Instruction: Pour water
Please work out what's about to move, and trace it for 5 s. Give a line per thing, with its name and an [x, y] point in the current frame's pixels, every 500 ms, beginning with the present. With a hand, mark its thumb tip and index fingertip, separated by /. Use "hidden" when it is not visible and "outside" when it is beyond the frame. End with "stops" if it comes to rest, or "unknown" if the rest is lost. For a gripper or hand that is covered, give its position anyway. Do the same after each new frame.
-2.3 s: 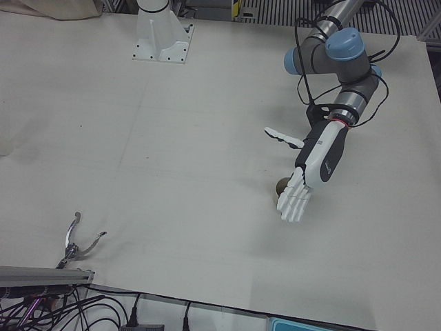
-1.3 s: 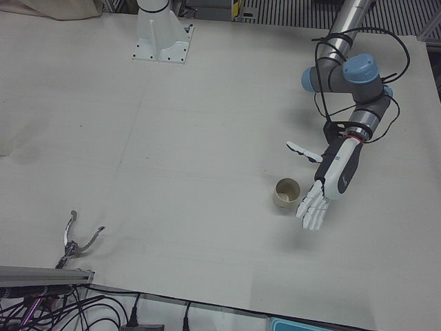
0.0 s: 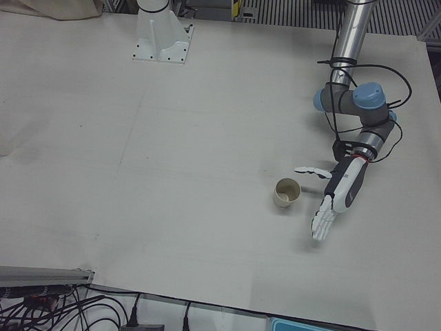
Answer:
right robot hand: [295, 170]/[313, 229] [288, 172]/[303, 229] [281, 175]/[293, 229] [274, 177]/[282, 230] [275, 177]/[282, 229] [275, 177]/[282, 229] [273, 176]/[279, 227] [273, 177]/[276, 226] [274, 178]/[273, 224] [275, 178]/[271, 222] [277, 178]/[271, 218]

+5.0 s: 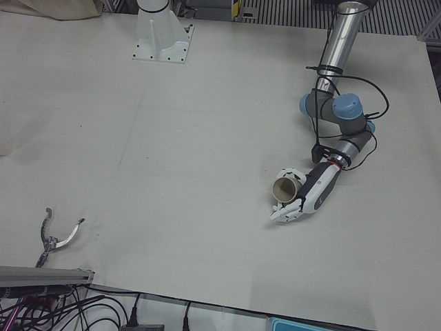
beige cup: [286, 190] [296, 187] [306, 185] [303, 178] [298, 170] [294, 164] [293, 163] [292, 161] [291, 159] stops
right robot hand: [277, 178]/[271, 218] [285, 175]/[283, 220] [294, 171]/[294, 222] [289, 164]/[291, 216] [282, 157]/[286, 209] [277, 151]/[282, 203] [277, 150]/[281, 201] [276, 149]/[280, 200] [274, 146]/[278, 198] [271, 144]/[276, 196] [271, 143]/[276, 195]

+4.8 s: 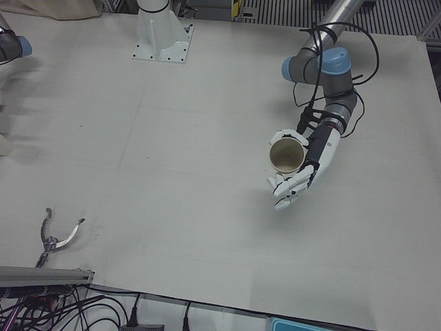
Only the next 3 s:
beige cup: [287, 156] [291, 156] [294, 157] [294, 156] [293, 156] [293, 155] [212, 148]
right robot hand: [270, 143]/[274, 194] [274, 144]/[278, 196] [277, 145]/[282, 197] [277, 144]/[282, 196] [277, 143]/[281, 194] [276, 142]/[281, 193] [200, 132]/[183, 182]

